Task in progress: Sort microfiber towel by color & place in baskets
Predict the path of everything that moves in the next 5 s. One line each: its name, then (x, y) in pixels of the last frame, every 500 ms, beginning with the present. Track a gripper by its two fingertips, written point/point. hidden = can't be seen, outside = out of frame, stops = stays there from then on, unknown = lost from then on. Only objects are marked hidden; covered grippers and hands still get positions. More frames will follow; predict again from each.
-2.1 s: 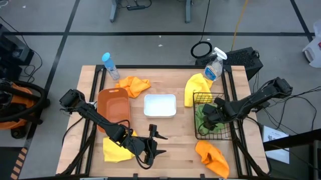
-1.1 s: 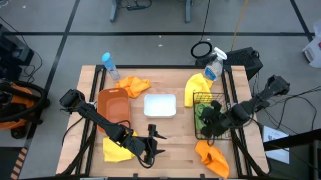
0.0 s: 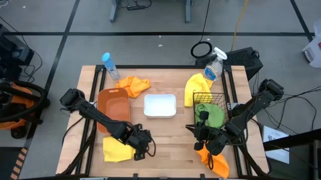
yellow microfiber towel: (121, 147) (121, 147) (122, 147) (130, 147) (137, 148) (144, 143) (150, 133) (156, 123) (157, 121) (157, 123) (159, 116)
robot's left gripper: (146, 140)/(147, 150) (137, 149)/(138, 159) (131, 151)/(132, 160) (131, 154)/(132, 158) (142, 156)/(142, 157) (159, 150)/(159, 151) (163, 132)/(163, 133) (155, 120)/(155, 120) (153, 124)/(153, 124) (154, 124)/(154, 125) (152, 111)/(153, 116)
robot's right gripper: (186, 126)/(186, 125) (186, 128)/(186, 127) (185, 128)/(185, 127) (183, 128)/(183, 127) (183, 128)/(183, 127) (183, 129)/(183, 128) (180, 132)/(181, 130) (174, 132)/(175, 125) (165, 132)/(166, 119) (159, 128)/(158, 118) (157, 115)/(157, 114)

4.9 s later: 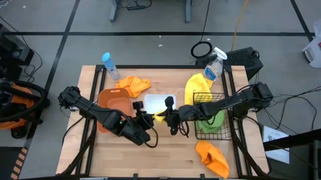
yellow microfiber towel: (159, 118) (160, 109) (163, 102) (164, 102) (158, 101) (131, 98) (125, 106) (125, 110) (125, 114) (125, 116) (123, 116)
robot's left gripper: (154, 115)/(155, 118) (140, 103)/(146, 113) (146, 108)/(154, 117) (156, 103)/(162, 111) (149, 103)/(149, 104) (122, 88)/(122, 88) (117, 97)/(117, 97) (121, 93)/(121, 93) (112, 107)/(112, 107) (112, 119)/(112, 120) (107, 115)/(109, 118)
robot's right gripper: (156, 117)/(156, 116) (162, 106)/(162, 106) (168, 98)/(168, 98) (169, 98)/(169, 98) (169, 101)/(169, 98) (171, 104)/(171, 97) (172, 105)/(172, 99) stops

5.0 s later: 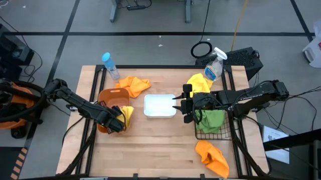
yellow microfiber towel: (123, 116) (120, 115) (119, 113) (119, 117) (119, 117) (118, 116) (119, 112) (120, 108) (119, 112) (118, 114) (118, 115)
robot's left gripper: (107, 115)/(109, 118) (107, 113)/(107, 114) (111, 104)/(111, 104) (112, 114)/(114, 120) (111, 114)/(115, 122) (115, 121)/(115, 121) (112, 107)/(112, 107) (115, 96)/(115, 96) (117, 114)/(118, 114) (119, 120)/(120, 122) (122, 119)/(123, 120)

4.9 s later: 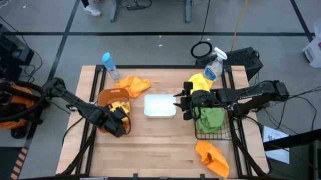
yellow microfiber towel: (198, 90) (198, 90) (198, 90) (198, 90) (198, 90) (198, 90) (198, 90) (198, 90) (198, 89) (187, 85) (182, 92)
robot's left gripper: (121, 119)/(122, 121) (116, 113)/(117, 114) (119, 118)/(120, 120) (137, 105)/(138, 106) (141, 98)/(142, 100) (147, 95)/(148, 97) (149, 96)/(149, 98) (148, 97)/(149, 98) (149, 96)/(149, 98) (154, 91)/(155, 93) (163, 88)/(167, 97)
robot's right gripper: (173, 103)/(173, 97) (173, 103)/(173, 97) (174, 103)/(174, 97) (178, 92)/(179, 86) (187, 86)/(189, 80) (190, 87)/(192, 80) (188, 93)/(189, 86) (190, 94)/(191, 87) (191, 91)/(191, 91) (185, 82)/(185, 82) (185, 87)/(185, 87)

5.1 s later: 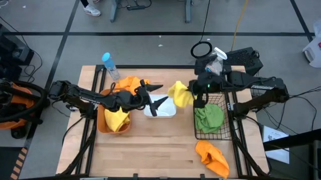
yellow microfiber towel: (181, 94) (177, 100) (174, 105) (172, 105) (155, 105) (127, 104) (122, 108) (119, 111) stops
robot's left gripper: (163, 86)/(168, 97) (169, 87)/(174, 101) (173, 91)/(175, 105) (175, 103)/(175, 105) (150, 103)/(150, 103) (120, 103)/(120, 104) (112, 107)/(112, 107) (117, 111)/(117, 111) (121, 115)/(122, 116) (115, 114)/(119, 120) (125, 117)/(129, 125)
robot's right gripper: (185, 89)/(185, 89) (180, 100)/(180, 100) (179, 101)/(179, 101) (178, 101)/(178, 101) (181, 107)/(180, 100) (183, 111)/(183, 104) (183, 114)/(184, 108) (184, 116)/(184, 109) stops

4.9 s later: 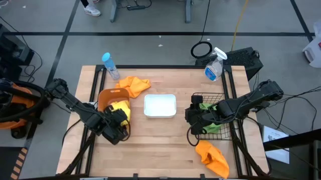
yellow microfiber towel: (117, 118) (117, 118) (117, 118) (117, 118) (117, 118) (117, 115) (116, 112) stops
yellow microfiber towel: (118, 112) (118, 111) (118, 111) (118, 111) (117, 111) (117, 109) (117, 105) stops
orange plastic basket: (113, 111) (113, 111) (113, 111) (113, 111) (113, 111) (113, 108) (113, 104) stops
robot's left gripper: (123, 117)/(127, 124) (124, 119)/(125, 120) (123, 117)/(124, 119) (123, 113)/(127, 118) (124, 112)/(129, 117) (120, 108)/(120, 108) (119, 109)/(122, 111) (112, 105)/(118, 110) (115, 100)/(119, 105) (121, 103)/(121, 103) (123, 109)/(124, 109)

